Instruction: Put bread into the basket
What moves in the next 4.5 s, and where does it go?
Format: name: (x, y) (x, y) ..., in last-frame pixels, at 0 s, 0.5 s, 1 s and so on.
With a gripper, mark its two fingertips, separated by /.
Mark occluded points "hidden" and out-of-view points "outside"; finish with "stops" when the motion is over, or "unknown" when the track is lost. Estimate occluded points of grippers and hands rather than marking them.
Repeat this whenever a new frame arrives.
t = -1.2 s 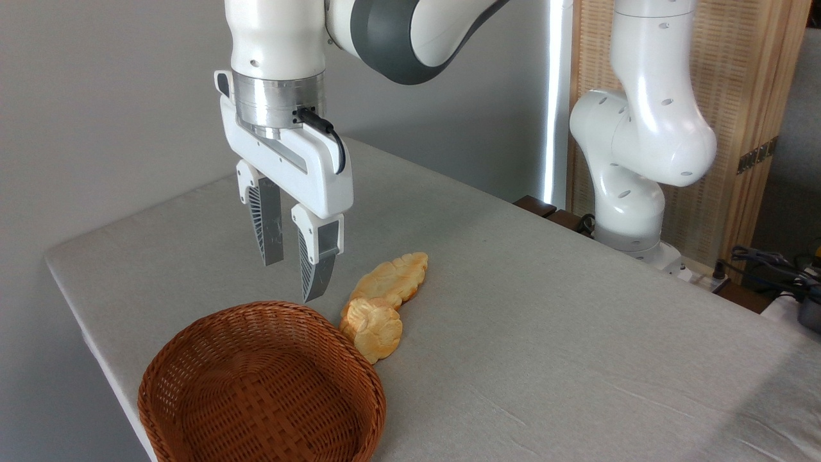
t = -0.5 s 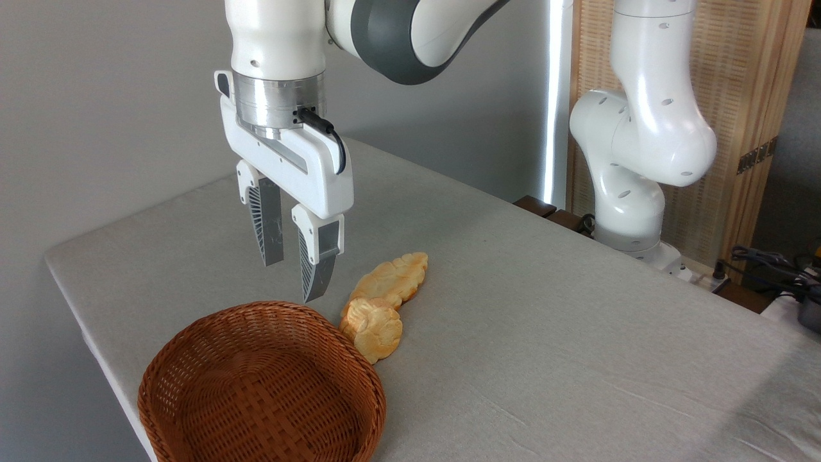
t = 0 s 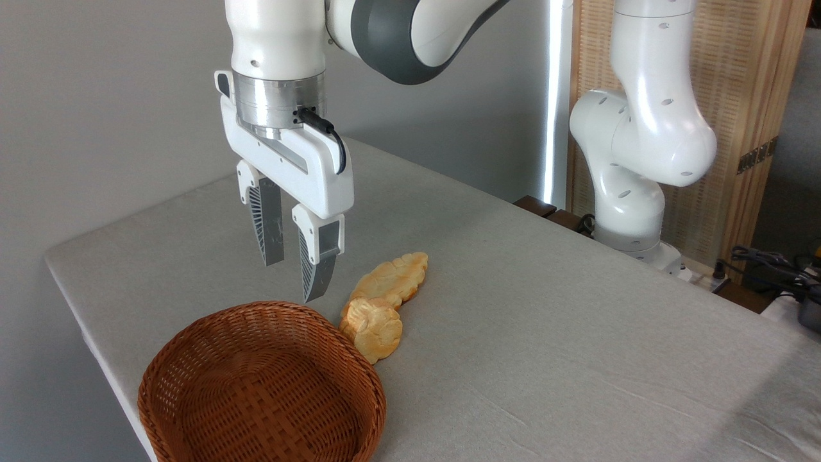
golden croissant: (372, 329) (372, 329) (372, 328) (372, 327) (372, 327) (367, 316) (347, 296) (301, 300) (261, 364) (245, 407)
robot gripper: (273, 264)/(310, 300) (311, 265)/(349, 300) (353, 285)/(388, 319) (358, 301)/(389, 332) (358, 309)/(384, 336) (356, 298)/(379, 322) (339, 277)/(359, 300) (297, 278)/(315, 305) (267, 324)/(287, 357) (263, 341)/(290, 381)

